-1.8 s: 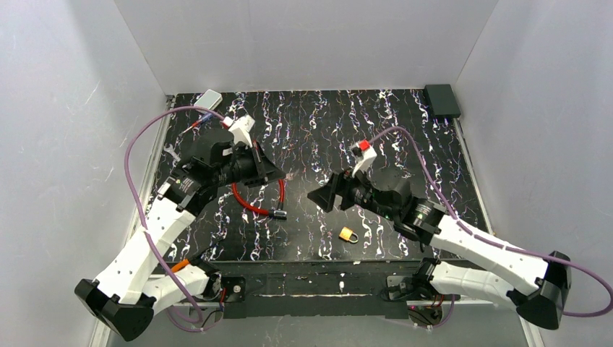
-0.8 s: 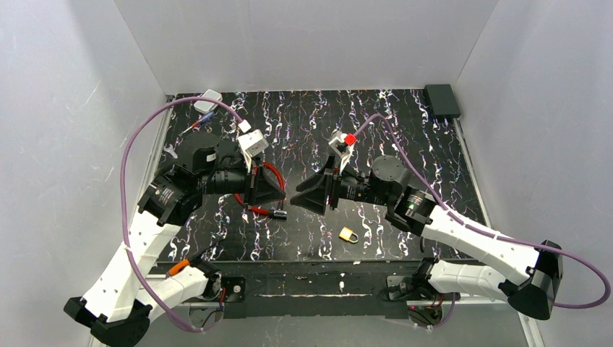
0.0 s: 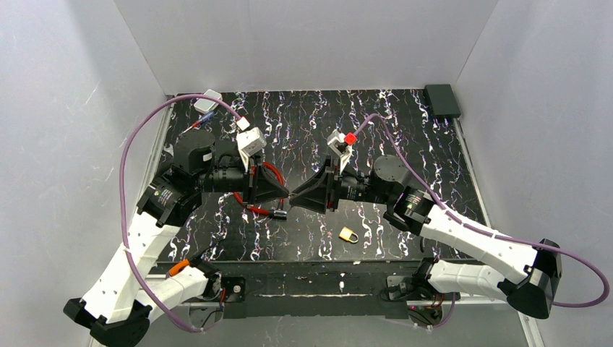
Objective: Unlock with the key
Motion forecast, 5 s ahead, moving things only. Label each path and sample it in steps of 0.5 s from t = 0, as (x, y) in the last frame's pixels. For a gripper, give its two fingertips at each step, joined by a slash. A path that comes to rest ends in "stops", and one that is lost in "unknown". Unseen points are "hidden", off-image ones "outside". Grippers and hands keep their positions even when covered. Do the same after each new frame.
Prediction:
small silver key: (291, 197) (291, 199) (296, 191) (302, 183) (302, 183) (301, 184) (301, 184) (302, 179) (302, 171) (298, 165) (296, 161)
robot's left gripper: (288, 192)/(288, 192) (287, 189)/(288, 193) (278, 175)/(290, 183) (292, 190)/(300, 177) (297, 183)/(299, 177) (298, 182)/(299, 180) (297, 180)/(297, 180) (298, 172)/(298, 172) (298, 161)/(298, 161) (288, 158)/(288, 158) (290, 153)/(290, 153)
robot's right gripper: (290, 200)/(292, 194) (291, 197)/(291, 197) (297, 194)/(297, 194) (306, 183)/(306, 183) (303, 188)/(303, 188) (302, 186)/(302, 186) (300, 186)/(301, 184) (301, 200)/(317, 180) (298, 178)/(318, 163) (315, 143)/(324, 147) (312, 152)/(314, 152)

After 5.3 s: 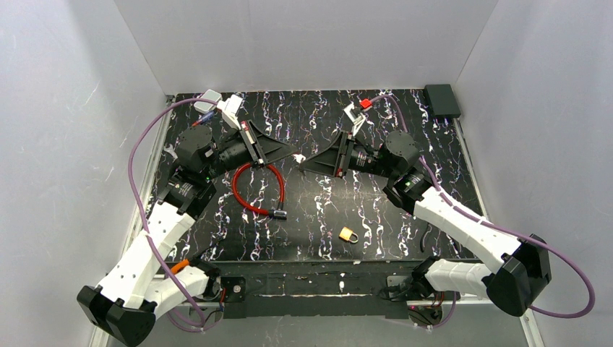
small silver key: (298, 158) (298, 158) (297, 158) (297, 159) (300, 164) (313, 186) (340, 207) (350, 209) (349, 215) stops
red cable lock: (260, 191) (260, 191) (260, 191) (260, 191) (260, 191) (260, 191) (260, 191) (260, 191) (260, 191) (260, 191) (272, 190)
robot's left gripper: (294, 149)/(294, 149) (294, 149)/(294, 149) (294, 151)/(294, 151) (295, 150)/(295, 150) (283, 164)/(295, 159) (253, 189)/(275, 178) (256, 221)/(273, 203) (262, 225)/(272, 209) (267, 220)/(274, 209) (273, 215)/(275, 211) (275, 214)/(277, 212)
robot's right gripper: (300, 164)/(301, 163) (300, 162)/(301, 161) (300, 161)/(301, 160) (301, 160)/(301, 160) (305, 166)/(305, 166) (321, 190)/(321, 190) (348, 207)/(348, 207) (354, 211)/(354, 211) (353, 215)/(353, 215) stops

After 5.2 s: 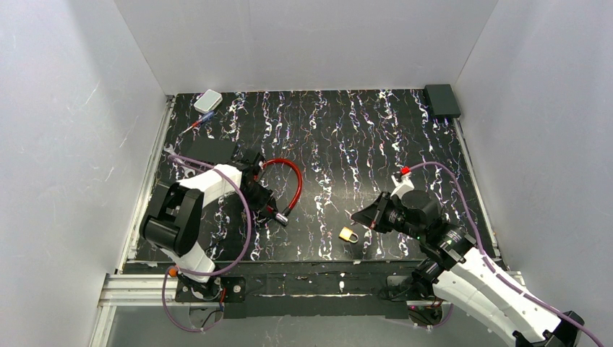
small silver key: (349, 216) (341, 216) (330, 222) (319, 221) (313, 219) stops
red cable lock: (278, 190) (285, 190) (293, 188) (297, 186) stops
robot's left gripper: (276, 215)/(277, 213) (285, 215)/(287, 213) (292, 211)/(293, 209) stops
robot's right gripper: (353, 216)/(353, 216) (344, 218)/(344, 218) (331, 225)/(331, 225) (320, 221)/(320, 221) (315, 218)/(315, 218) stops

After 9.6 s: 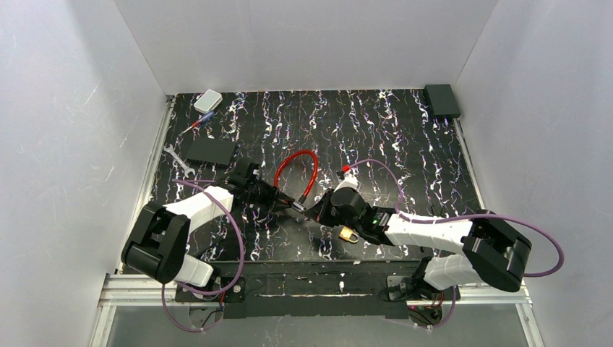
small silver key: (305, 214) (305, 213) (306, 213) (306, 213) (306, 209) (306, 205) (304, 201) (300, 193) (297, 197) (296, 212) (294, 222)
red cable lock: (296, 180) (295, 180) (294, 179) (291, 179) (292, 174) (294, 168) (293, 159) (302, 147) (301, 153) (294, 171) (295, 186)
robot's left gripper: (294, 205)/(295, 203) (294, 204)/(295, 202) (294, 203)/(294, 201) (293, 203)/(294, 201) (292, 200)/(293, 198) (292, 193)/(293, 191) (291, 187)/(292, 185) (291, 171)/(291, 169) (290, 179)/(291, 177) (286, 206)/(286, 204) (291, 219)/(293, 213)
robot's right gripper: (308, 212)/(308, 212) (308, 211)/(308, 211) (307, 209)/(308, 209) (308, 210)/(309, 210) (307, 208)/(307, 208) (306, 203)/(306, 203) (306, 200)/(306, 200) (299, 187)/(299, 187) (300, 193)/(300, 193) (297, 216)/(297, 216) (295, 221)/(295, 221)

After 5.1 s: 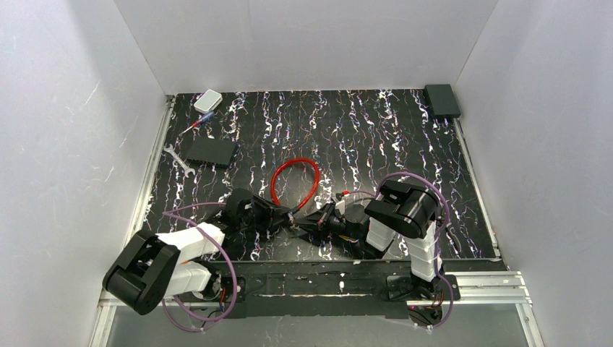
small silver key: (293, 223) (293, 221) (293, 221) (293, 221) (293, 221) (293, 221) (293, 221) (293, 221) (289, 211) (280, 189) (264, 172)
red cable lock: (295, 189) (298, 187) (298, 187) (298, 187) (298, 187) (298, 187) (298, 187) (298, 187) (291, 177) (288, 150) (286, 125)
robot's left gripper: (289, 218)/(291, 212) (300, 225)/(303, 218) (285, 219)/(298, 203) (282, 227)/(294, 214) (281, 218)/(293, 205) (282, 218)/(291, 209) (286, 214)/(291, 209) (288, 212)/(291, 209) (284, 200)/(286, 197) (275, 166)/(276, 163) (261, 145)/(262, 143)
robot's right gripper: (295, 221)/(295, 222) (295, 218)/(295, 218) (295, 218)/(295, 218) (295, 218)/(295, 218) (295, 218)/(295, 218) (295, 218)/(295, 219) (294, 218)/(294, 218) (294, 218)/(294, 218) (291, 210)/(291, 210) (279, 183)/(279, 183) (261, 168)/(261, 168)

